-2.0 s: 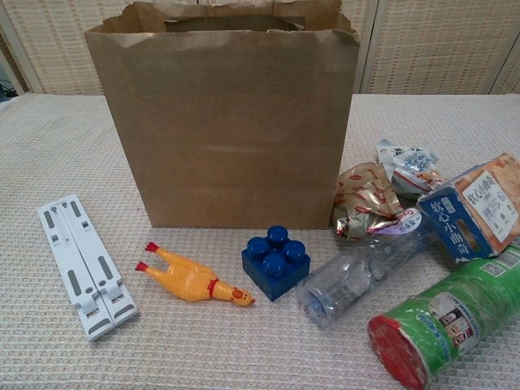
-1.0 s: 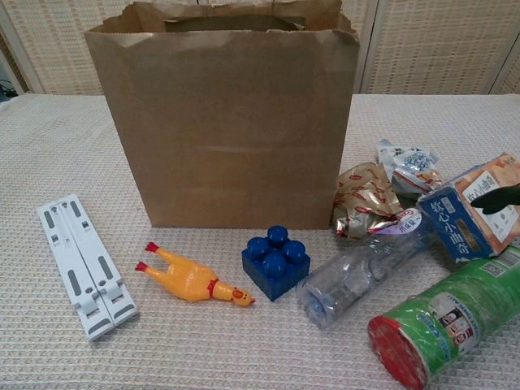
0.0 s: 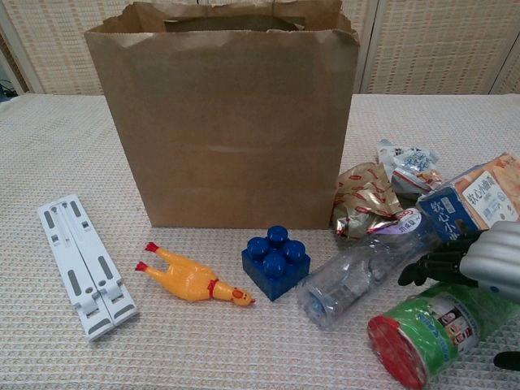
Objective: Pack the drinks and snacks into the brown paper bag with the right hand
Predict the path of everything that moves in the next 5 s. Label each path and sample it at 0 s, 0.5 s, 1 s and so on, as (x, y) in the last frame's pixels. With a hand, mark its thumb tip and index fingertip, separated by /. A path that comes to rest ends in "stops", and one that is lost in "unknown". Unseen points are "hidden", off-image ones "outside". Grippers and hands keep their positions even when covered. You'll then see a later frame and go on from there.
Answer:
green chip can with red lid: (458, 319) (449, 314) (435, 119) hidden hidden hidden hidden hidden hidden hidden hidden
blue and orange cookie box: (479, 208) (484, 223) (484, 223) (484, 223) (484, 223) (484, 223) (484, 223) (484, 223) (484, 223) (482, 224) (477, 228)
five-fingered robot hand: (495, 361)/(399, 282) (465, 345)/(409, 279) (430, 167)/(407, 62) outside outside (202, 20)/(175, 0) (386, 26)/(357, 0) (502, 180)/(472, 115) (518, 253)/(473, 179) (518, 264)/(445, 186) (518, 276)/(425, 198)

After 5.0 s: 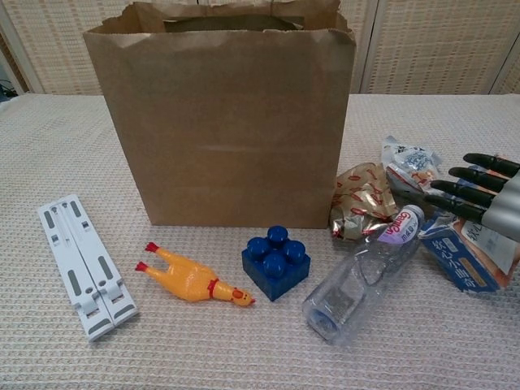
blue and orange cookie box: (477, 228) (475, 242) (476, 245) (480, 242) (496, 97) hidden (247, 8) (225, 14) hidden hidden hidden
clear plastic bottle: (364, 276) (372, 282) stops
five-fingered robot hand: (518, 276)/(424, 198) (518, 280)/(424, 204) (518, 282)/(429, 210) (512, 265)/(443, 210) (518, 110)/(483, 49) outside outside (248, 0)/(203, 0) outside (443, 24)/(405, 9) (516, 221)/(437, 146)

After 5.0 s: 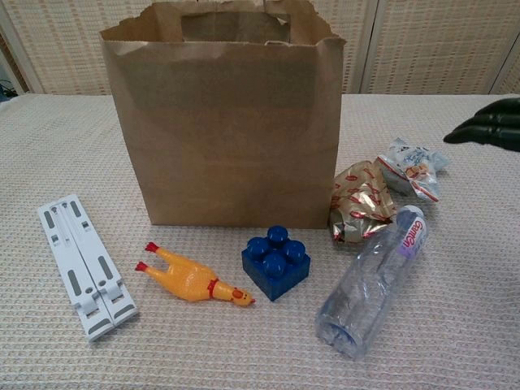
clear plastic bottle: (372, 283) (372, 283) (372, 283) (380, 260) (405, 73) hidden hidden (182, 17) hidden hidden hidden
gold foil snack packet: (361, 202) (361, 202) (357, 203) (364, 210) (369, 216) stops
five-fingered robot hand: (518, 215)/(444, 140) (454, 300)/(347, 230) (412, 323)/(318, 267) (393, 295)/(331, 244) (385, 111)/(353, 47) outside outside (193, 49)/(169, 4) outside (480, 126)/(407, 36) (448, 240)/(359, 185)

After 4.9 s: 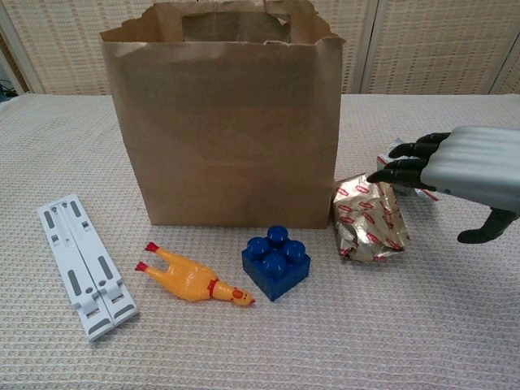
gold foil snack packet: (370, 217) (370, 219) (371, 217) (438, 83) hidden (248, 2) hidden hidden hidden hidden hidden
white and blue snack packet: (412, 170) (412, 170) (414, 171) (414, 171) (414, 171) (414, 171) (414, 171) (414, 171) (414, 171) (409, 171) (431, 139)
five-fingered robot hand: (458, 238)/(366, 180) (408, 249)/(331, 205) (394, 236)/(344, 213) (466, 106)/(408, 70) outside outside (366, 25)/(329, 0) (451, 109)/(392, 54) (484, 193)/(418, 125) (436, 202)/(395, 154) (424, 154)/(402, 118)

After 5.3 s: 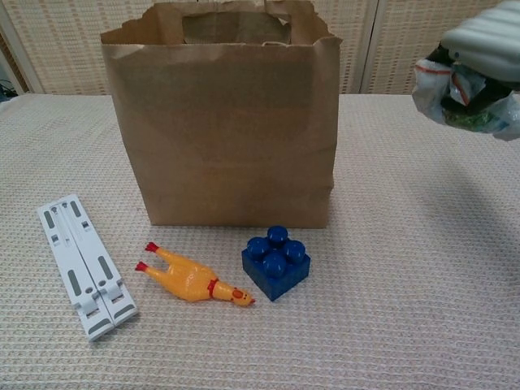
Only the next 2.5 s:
white and blue snack packet: (465, 99) hidden (242, 18) (247, 28) hidden hidden
five-fingered robot hand: (444, 103)/(427, 65) outside (214, 14)/(205, 0) (226, 38)/(209, 2) (244, 32)/(214, 0) (263, 14)/(232, 0)

